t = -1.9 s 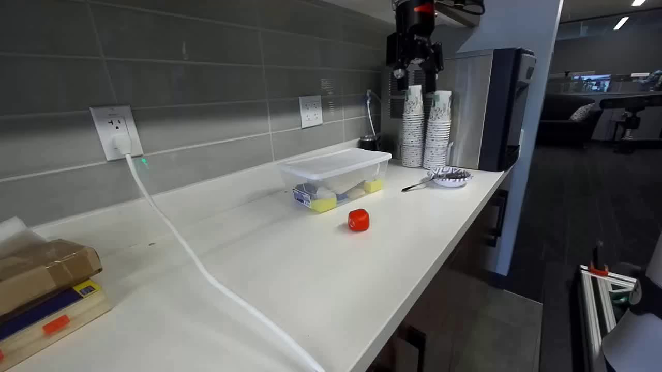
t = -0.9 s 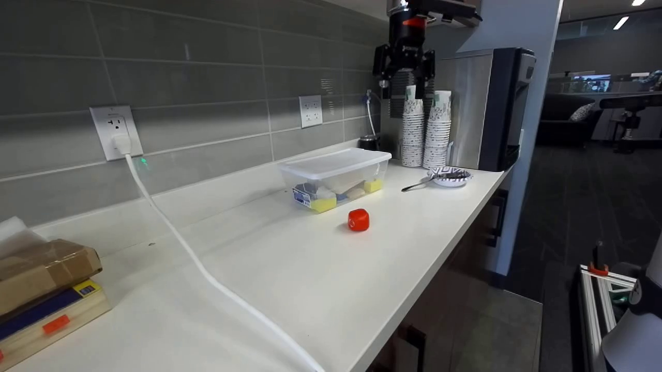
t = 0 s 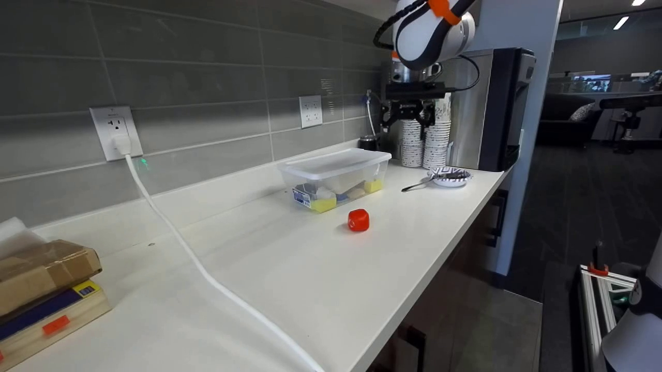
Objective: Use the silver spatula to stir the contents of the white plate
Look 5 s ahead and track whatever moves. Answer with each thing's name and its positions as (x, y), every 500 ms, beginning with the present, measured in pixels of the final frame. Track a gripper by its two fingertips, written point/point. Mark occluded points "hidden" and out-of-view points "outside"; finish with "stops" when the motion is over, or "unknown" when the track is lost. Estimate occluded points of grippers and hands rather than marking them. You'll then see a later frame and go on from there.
silver spatula: (428, 181) (428, 181) (428, 181) (428, 181) (428, 181) (428, 181) (428, 181) (427, 180) (426, 180) (419, 173) (421, 165)
gripper: (420, 139)/(390, 139) (427, 158)/(400, 156) (440, 168)/(417, 164) (444, 184)/(427, 179) (427, 184)/(414, 178) (426, 188)/(413, 182) (423, 188)/(412, 181) (420, 189)/(415, 186) (416, 188)/(415, 187) (408, 180)/(407, 179) (412, 166)/(410, 165)

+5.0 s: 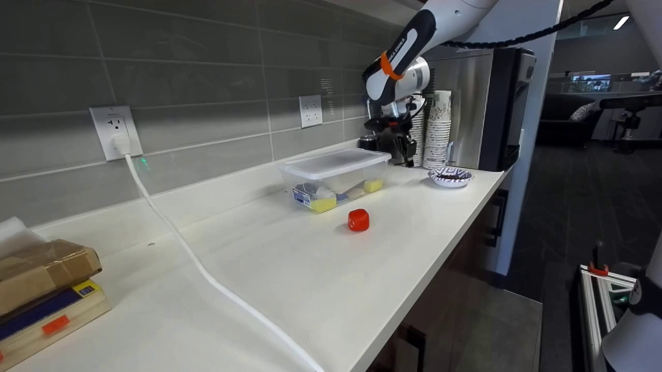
silver spatula: (421, 165) (436, 157) (437, 151) (433, 152) (426, 156) (427, 157) (432, 158) (433, 160) (435, 159) stops
gripper: (412, 166)/(410, 165) (430, 150)/(428, 150) (435, 140)/(433, 140) (426, 139)/(424, 139) (411, 147)/(409, 147) (416, 145)/(413, 146) (422, 148)/(419, 148) (423, 150)/(420, 151) (426, 150)/(423, 151) stops

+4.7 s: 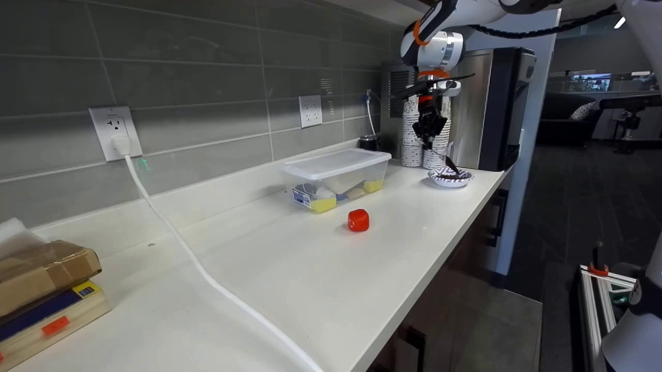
silver spatula: (441, 156) (439, 159) (437, 162) (432, 163) (426, 163) (424, 162) (426, 163) (433, 165) (439, 166) (444, 166) (437, 167)
gripper: (430, 149)/(427, 150) (431, 152)/(428, 152) (428, 155)/(426, 156) (422, 155)/(419, 155) (416, 154)/(413, 155) (414, 154)/(411, 153) (418, 155)/(415, 155) (426, 158)/(423, 158) (433, 162)/(430, 162) (443, 161)/(440, 162) (430, 162)/(427, 163)

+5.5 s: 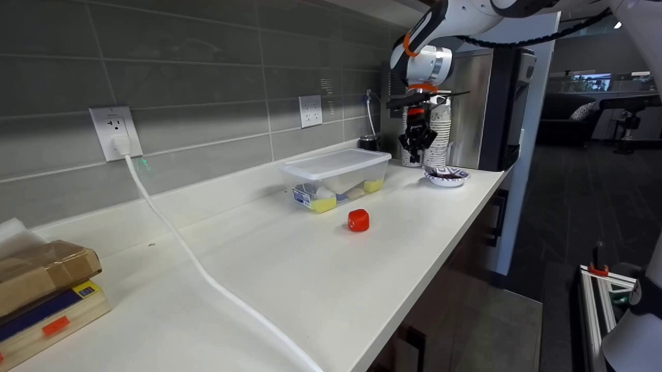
white patterned plate with dark contents: (447, 177) (437, 177) stops

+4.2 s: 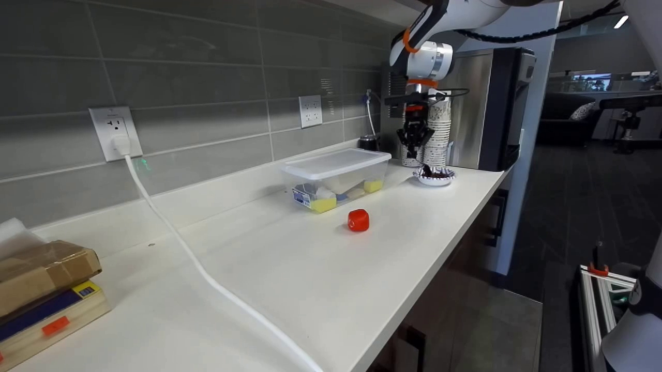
silver spatula: (421, 165) (421, 167) (421, 170) (421, 172) (421, 173) (423, 174) (425, 176) (427, 177) (429, 181) stops
gripper: (414, 158)/(411, 158) (427, 158)/(424, 159) (421, 163)/(418, 163) (419, 170)/(416, 170) (418, 170)/(414, 170) (423, 172)/(420, 172) (426, 174)/(422, 174) (429, 177)/(425, 177) (431, 176)/(426, 176) (440, 174)/(424, 175) (446, 171)/(421, 172)

